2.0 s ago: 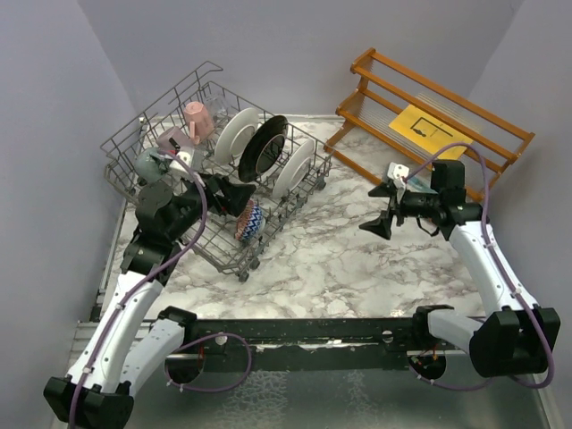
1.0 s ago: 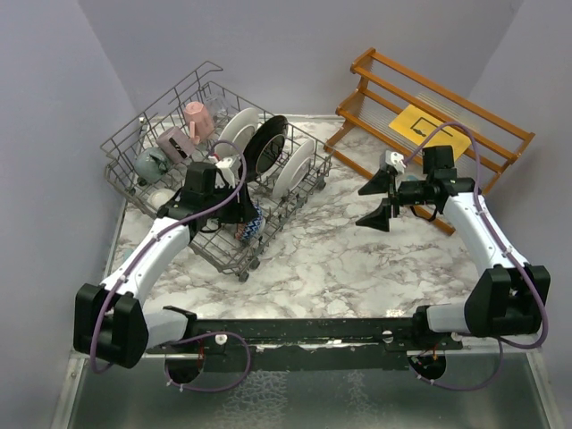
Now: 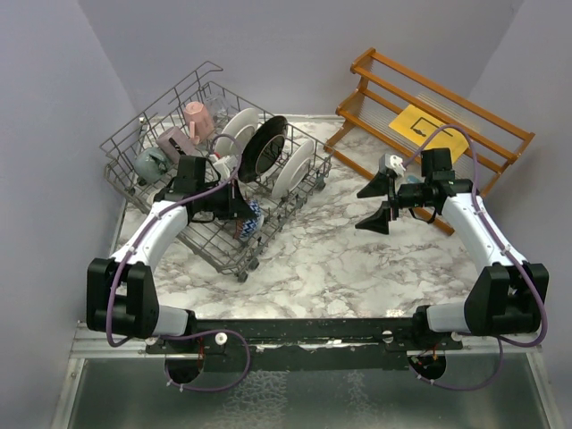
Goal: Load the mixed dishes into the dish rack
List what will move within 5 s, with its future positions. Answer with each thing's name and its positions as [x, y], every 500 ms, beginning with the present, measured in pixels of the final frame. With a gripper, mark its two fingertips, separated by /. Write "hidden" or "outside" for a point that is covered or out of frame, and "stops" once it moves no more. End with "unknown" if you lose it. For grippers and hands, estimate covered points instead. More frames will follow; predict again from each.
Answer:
blue zigzag bowl: [249, 221] [243, 214] [246, 209] [249, 209] [250, 211] [250, 213] [250, 214] [248, 214] [247, 215] [243, 217] [244, 220]
robot's right gripper: [356, 225]/[357, 196] [356, 226]/[357, 197] [356, 228]/[357, 198] [355, 228]/[356, 199] [355, 229]/[355, 199] [354, 232]/[353, 201] [352, 234]/[350, 203] [347, 240]/[343, 208] [342, 247]/[337, 214] stops

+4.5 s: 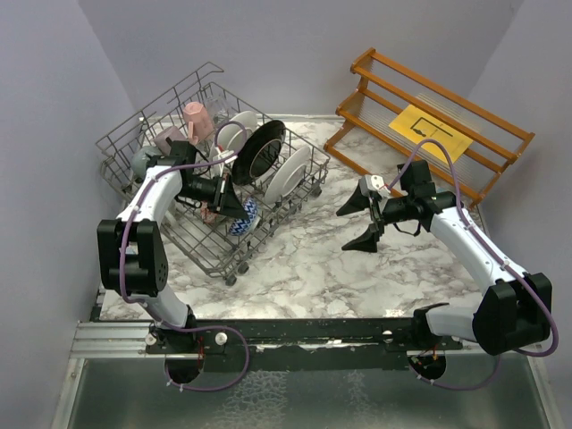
blue zigzag bowl: [243, 217] [244, 220] [242, 223] [243, 222] [245, 219] [248, 204] [251, 193] [255, 204] [253, 207] [251, 212] [247, 218]
robot's left gripper: [249, 216]/[250, 216] [249, 218]/[250, 218] [249, 223]/[250, 223] [250, 222]/[251, 222] [249, 220]/[250, 220] [252, 212]/[252, 212] [254, 195]/[254, 195] [255, 205]/[256, 205] [254, 208]/[255, 208] [254, 213]/[254, 213] [251, 217]/[252, 217]

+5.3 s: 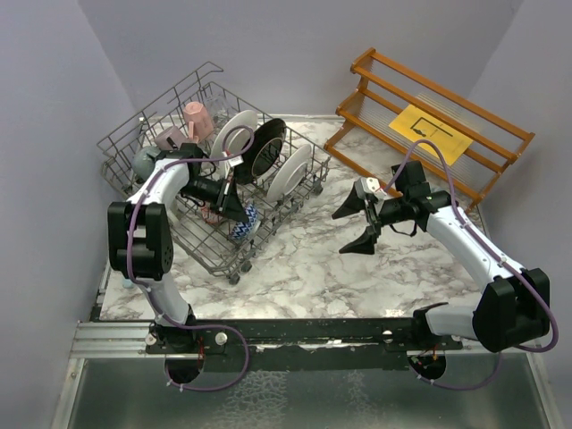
pale patterned bowl with red interior: [214, 209] [214, 209] [214, 209] [214, 209] [214, 209] [214, 209] [214, 206] [217, 190] [219, 169] [228, 183] [233, 193]
robot's left gripper: [250, 220]/[250, 220] [250, 215]/[253, 216] [236, 190]/[243, 193] [213, 193]/[229, 194] [217, 189]/[231, 188] [227, 202]/[235, 202] [233, 203]/[234, 203] [229, 185]/[230, 185] [229, 177]/[230, 177] [235, 192]/[236, 192] [238, 197]/[238, 198]

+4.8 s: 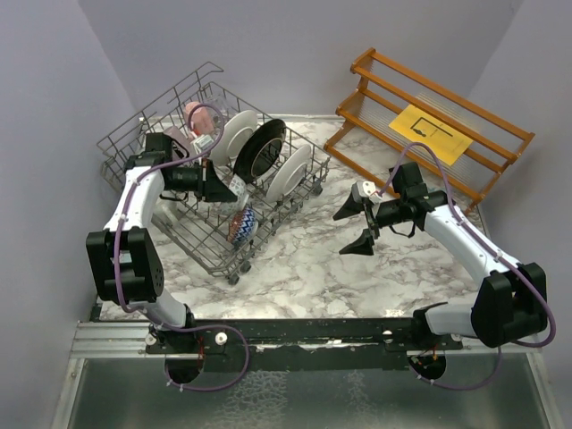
pale patterned bowl with red interior: [233, 193] [231, 193] [230, 194] [228, 195] [227, 198] [225, 201] [222, 205] stops
robot's left gripper: [237, 196]/[238, 197] [239, 197]/[240, 197] [233, 193]/[233, 193] [233, 196]/[233, 196] [232, 195]/[232, 195] [232, 197]/[232, 197] [231, 199]/[232, 199] [228, 197]/[232, 196] [216, 181]/[226, 181] [200, 172]/[224, 175] [211, 186]/[236, 186]

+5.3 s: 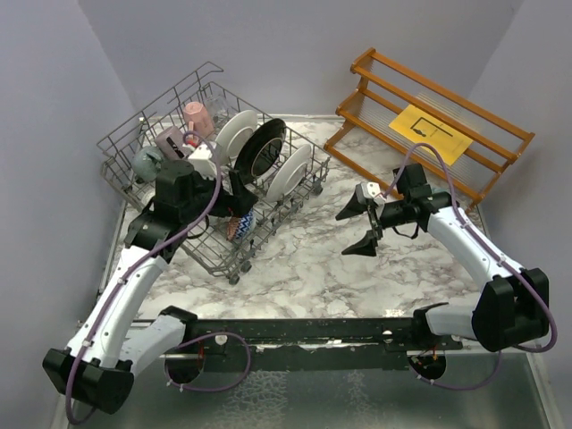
blue zigzag bowl: [241, 221] [246, 219] [251, 218] [261, 213] [273, 204] stops
pale patterned bowl with red interior: [221, 208] hidden hidden hidden hidden hidden hidden [255, 198] stops
gray wire dish rack: [214, 174] [216, 173] [218, 172] [223, 170] [230, 166] stops
robot's left gripper: [232, 194]/[257, 198] [247, 221]/[266, 227] [262, 233]/[263, 233] [291, 218]/[291, 218] [309, 205]/[309, 205] [287, 186]/[303, 190] [240, 178]/[263, 179] [251, 183]/[262, 183] [249, 184]/[262, 184] [280, 182]/[292, 183] [277, 191]/[286, 190]
robot's right gripper: [342, 252]/[336, 218] [349, 243]/[346, 211] [350, 242]/[348, 210] stops

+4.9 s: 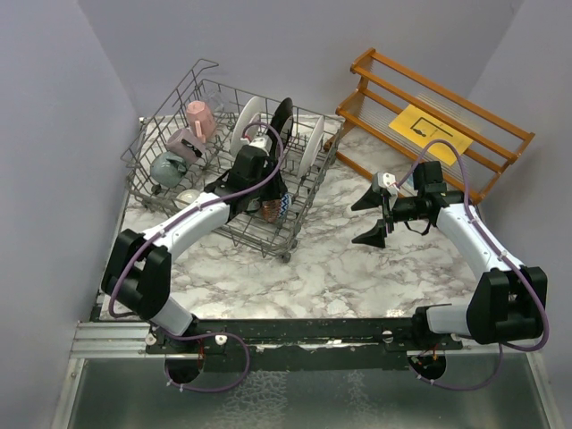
blue zigzag bowl: [276, 204] [276, 206] [276, 206] [279, 200] [281, 196] [284, 192] [287, 188] [284, 193] [284, 195] [283, 200] [282, 204]
robot's left gripper: [277, 190]/[286, 189] [282, 194]/[287, 194] [287, 198]/[289, 197] [290, 193]/[291, 193] [292, 189]/[293, 188] [288, 180]/[289, 180] [286, 180]/[286, 180] [282, 186]/[282, 186] [282, 188]/[283, 188] [282, 195]/[282, 195] [282, 196]/[282, 196]

